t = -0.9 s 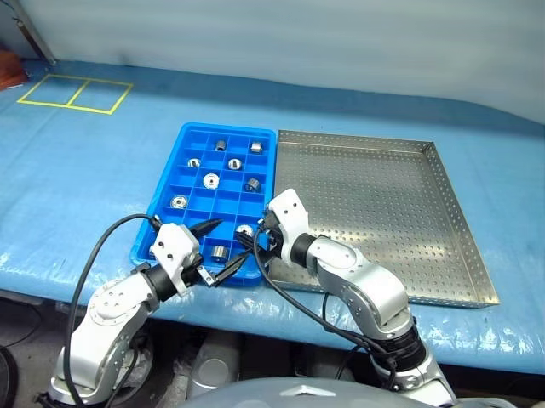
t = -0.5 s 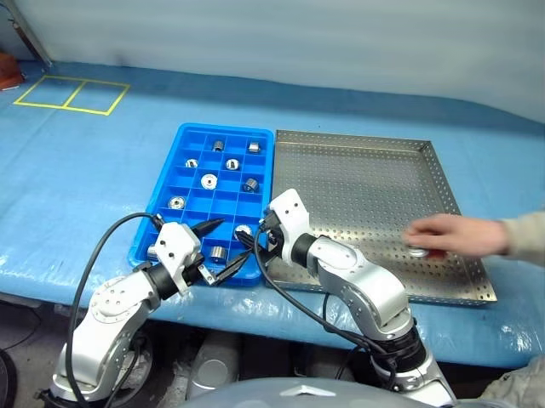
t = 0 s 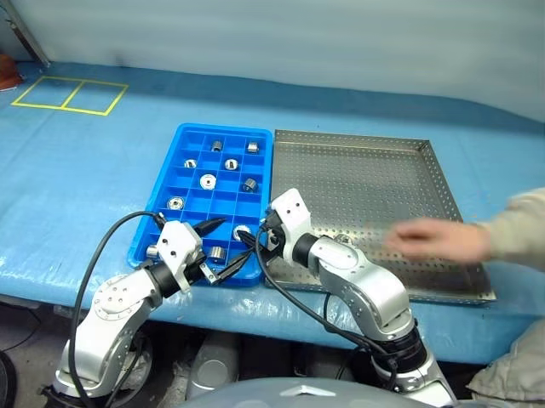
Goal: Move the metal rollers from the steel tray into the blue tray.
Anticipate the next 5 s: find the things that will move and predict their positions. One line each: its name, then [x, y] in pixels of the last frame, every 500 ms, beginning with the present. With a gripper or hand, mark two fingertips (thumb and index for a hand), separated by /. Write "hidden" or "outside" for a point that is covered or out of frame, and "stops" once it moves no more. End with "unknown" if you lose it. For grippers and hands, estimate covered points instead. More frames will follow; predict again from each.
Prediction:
metal roller: [342, 242] [341, 244] [337, 241] [339, 241] hidden [313, 233] [307, 231] [306, 229] [278, 178] [228, 197] [191, 221]
metal roller: hidden [471, 298] [378, 232] [378, 232] [365, 226] [349, 218] [339, 212] [339, 212] [347, 216] hidden [381, 231]
left gripper: [227, 218]/[254, 250] [227, 218]/[254, 250] [224, 222]/[251, 253] [224, 221]/[251, 252] [261, 212]/[285, 244] [303, 205]/[322, 236] [310, 216]/[329, 244] [312, 221]/[323, 234] [283, 169]/[298, 180] [229, 188]/[245, 195] [189, 212]/[205, 218]
right gripper: [237, 231]/[243, 229] [237, 232]/[243, 230] [234, 233]/[240, 231] [230, 224]/[236, 223] [282, 205]/[302, 203] [345, 203]/[382, 201] [333, 256]/[375, 252] [317, 250]/[359, 241] [288, 235]/[327, 217] [268, 242]/[300, 218] [255, 250]/[281, 221]
human hand: [385, 244]/[391, 231] [479, 309]/[449, 286] [404, 233]/[396, 224] outside outside outside outside outside outside outside outside

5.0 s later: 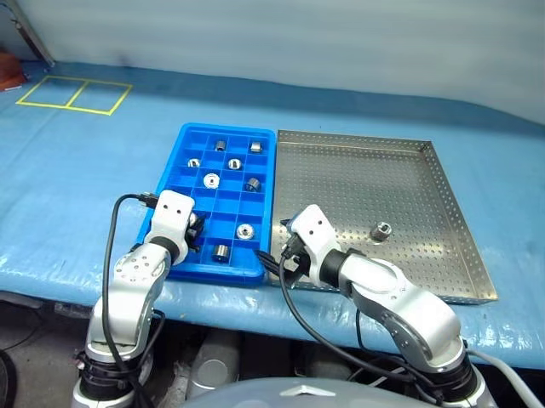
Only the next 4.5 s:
metal roller: [191, 221] hidden [192, 230] [181, 234] [178, 235] [187, 232] [210, 224] [231, 218] hidden hidden
metal roller: [381, 231] [384, 233] hidden [364, 225] [352, 212] [324, 196] [289, 197] [263, 199] [233, 204] [204, 208]
left gripper: [189, 212]/[205, 218] [185, 207]/[226, 212] [252, 199]/[282, 229] [284, 220]/[311, 255] [279, 219]/[307, 252] [252, 208]/[283, 235] [223, 204]/[257, 226] [203, 197]/[239, 217] [226, 189]/[258, 210] [248, 180]/[277, 204]
right gripper: [255, 250]/[281, 221] [256, 250]/[284, 222] [321, 211]/[361, 206] [347, 215]/[378, 216] [342, 207]/[363, 207] [313, 190]/[334, 189] [278, 194]/[298, 189] [251, 198]/[272, 190] [279, 212]/[308, 200] [308, 227]/[344, 210]

